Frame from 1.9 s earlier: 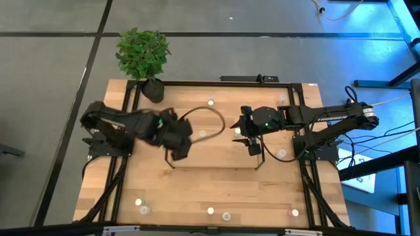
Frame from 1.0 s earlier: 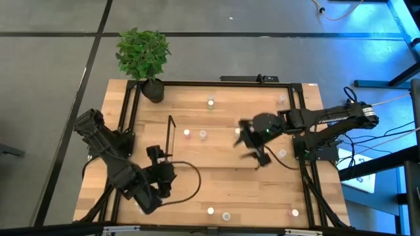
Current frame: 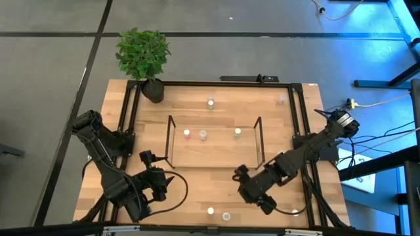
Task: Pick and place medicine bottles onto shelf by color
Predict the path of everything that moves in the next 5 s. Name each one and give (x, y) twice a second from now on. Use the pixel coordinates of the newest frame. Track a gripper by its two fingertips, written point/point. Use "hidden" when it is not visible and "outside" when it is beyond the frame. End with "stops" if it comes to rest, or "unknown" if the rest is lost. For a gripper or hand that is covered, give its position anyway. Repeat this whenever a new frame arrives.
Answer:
robot's left gripper: (168, 158)/(174, 176) (168, 159)/(174, 176) (170, 157)/(177, 174) (174, 148)/(182, 165) (175, 145)/(183, 161) (175, 145)/(183, 161) (175, 145)/(183, 162) (176, 144)/(185, 160) (178, 149)/(186, 166) (185, 161)/(189, 179) (186, 167)/(187, 186)
robot's right gripper: (246, 201)/(239, 190) (264, 186)/(259, 173) (277, 165)/(276, 152) (280, 159)/(285, 150) (276, 163)/(279, 154) (280, 160)/(284, 150) stops

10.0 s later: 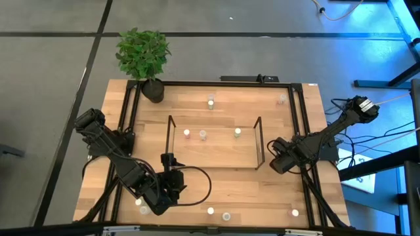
clear medicine bottle: hidden hidden hidden hidden (270, 184) (257, 165) (243, 150) hidden hidden hidden hidden
robot's left gripper: (185, 166)/(187, 185) (185, 166)/(187, 185) (185, 166)/(187, 185) (185, 166)/(187, 185) (185, 166)/(187, 185) (185, 166)/(187, 185) (185, 166)/(187, 185) (185, 167)/(187, 186) (186, 166)/(187, 185) (186, 165)/(188, 184) (189, 154)/(194, 172)
robot's right gripper: (278, 157)/(282, 152) (275, 164)/(278, 160) (281, 174)/(285, 170) (281, 192)/(284, 187) (273, 184)/(276, 177) (257, 166)/(258, 158) (242, 146)/(243, 138) (228, 141)/(228, 134) (220, 137)/(219, 130) stops

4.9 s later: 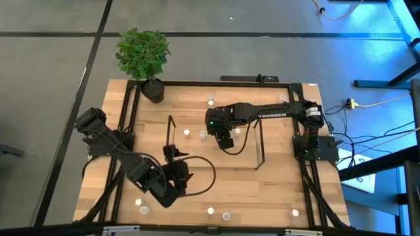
robot's right gripper: (217, 135)/(216, 129) (220, 138)/(219, 131) (220, 138)/(219, 131) (220, 138)/(219, 130) (220, 138)/(219, 130) (220, 138)/(219, 130) (220, 138)/(219, 130) (220, 139)/(219, 129) (219, 138)/(218, 129) (218, 135)/(217, 126) (233, 135)/(231, 124)

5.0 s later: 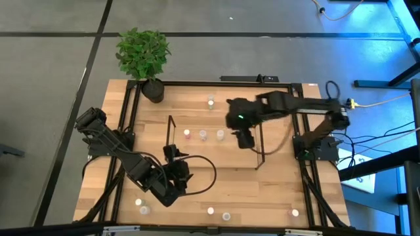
robot's left gripper: (189, 156)/(193, 174) (181, 172)/(181, 191) (165, 181)/(161, 200) (153, 190)/(146, 209) (151, 189)/(142, 208) (150, 191)/(141, 209) (152, 195)/(145, 214) (150, 202)/(142, 220) (145, 206)/(135, 225) (149, 201)/(140, 219) (148, 204)/(139, 222)
robot's right gripper: (233, 135)/(231, 124) (245, 151)/(243, 139) (245, 162)/(242, 150) (245, 162)/(241, 149) (246, 164)/(242, 152) (247, 178)/(240, 166) stops

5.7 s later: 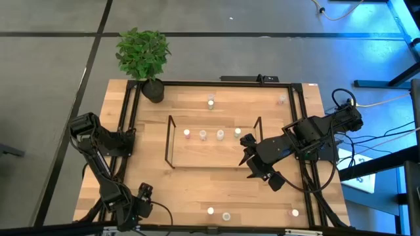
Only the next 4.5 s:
robot's left gripper: (151, 202)/(142, 219) (150, 201)/(142, 218) (149, 202)/(142, 218) (150, 201)/(142, 218) (150, 200)/(143, 217) (150, 200)/(144, 217) (150, 199)/(143, 216) (149, 201)/(144, 214) (149, 202)/(146, 212) (151, 202)/(150, 209)

